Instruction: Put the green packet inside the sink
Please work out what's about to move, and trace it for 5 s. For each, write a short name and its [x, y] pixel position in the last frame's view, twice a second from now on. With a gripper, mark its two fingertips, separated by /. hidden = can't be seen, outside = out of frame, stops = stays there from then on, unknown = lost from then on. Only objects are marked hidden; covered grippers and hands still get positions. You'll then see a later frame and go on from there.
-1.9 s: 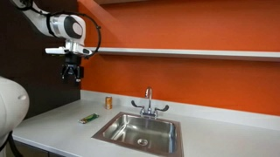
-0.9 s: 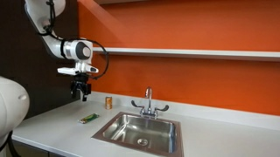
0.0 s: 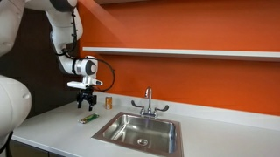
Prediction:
green snack packet: [89, 118] [89, 118] [89, 118] [89, 118] [89, 118] [89, 118] [89, 118] [89, 114] [91, 109] [99, 113] [107, 117]
gripper: [91, 110]/[80, 108] [94, 116]/[84, 114] [93, 118]/[83, 115] [93, 118]/[82, 116] [93, 119]/[83, 116] [91, 121]/[85, 119] [91, 120]/[86, 119] [92, 115]/[87, 114] [93, 110]/[88, 109] [100, 111]/[95, 110] [108, 117]/[104, 116]

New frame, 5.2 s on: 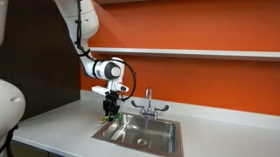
green snack packet: [110, 118] [119, 122] [126, 124] [129, 126] [129, 131] [128, 135] [127, 138] [127, 140] [128, 142] stops
gripper: [111, 121]/[107, 119] [119, 126]/[116, 123] [126, 128]/[122, 125] [130, 130]/[126, 127] [130, 135]/[126, 132] [128, 140]/[124, 137] [127, 144]/[123, 141] [127, 145]/[123, 142] [128, 145]/[123, 141] [132, 137]/[124, 131] [131, 125]/[122, 121]

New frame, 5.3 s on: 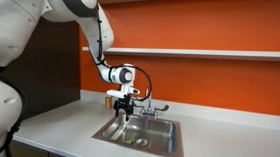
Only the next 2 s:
gripper: [127, 121]/[117, 117] [114, 113]/[103, 110] [100, 109]/[88, 106] [93, 108]/[80, 106] [92, 108]/[80, 106]

